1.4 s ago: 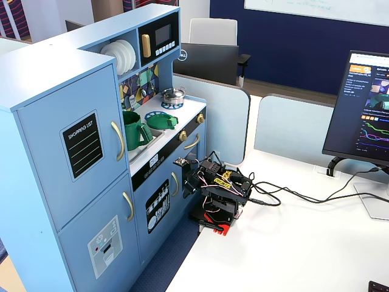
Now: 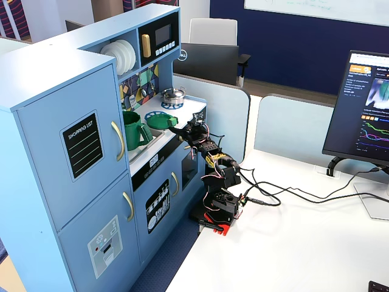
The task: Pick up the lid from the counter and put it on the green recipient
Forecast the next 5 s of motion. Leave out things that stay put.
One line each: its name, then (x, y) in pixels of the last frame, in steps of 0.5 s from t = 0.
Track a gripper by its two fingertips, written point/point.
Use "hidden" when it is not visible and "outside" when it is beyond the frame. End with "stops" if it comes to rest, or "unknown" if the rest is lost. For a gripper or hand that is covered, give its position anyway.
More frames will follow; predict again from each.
green lid: (162, 121) (162, 121) (162, 121) (159, 120) (148, 115) (136, 109) (130, 107) (130, 110) (130, 113) (131, 115) (132, 116)
black robot gripper: (169, 128)/(171, 127) (166, 127)/(169, 123) (161, 124)/(172, 119) (163, 121)/(169, 118) (152, 116)/(158, 112) (141, 110)/(147, 107) (135, 108)/(140, 104) (134, 111)/(140, 107) (133, 114)/(139, 110) (132, 116)/(140, 109) (139, 128)/(151, 119)

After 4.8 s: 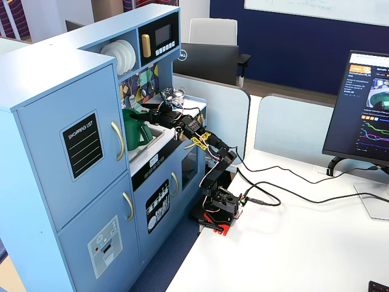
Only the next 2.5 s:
black robot gripper: (129, 116)/(142, 105) (154, 148)/(164, 139) (177, 192)/(179, 188) (184, 198)/(185, 195) stops

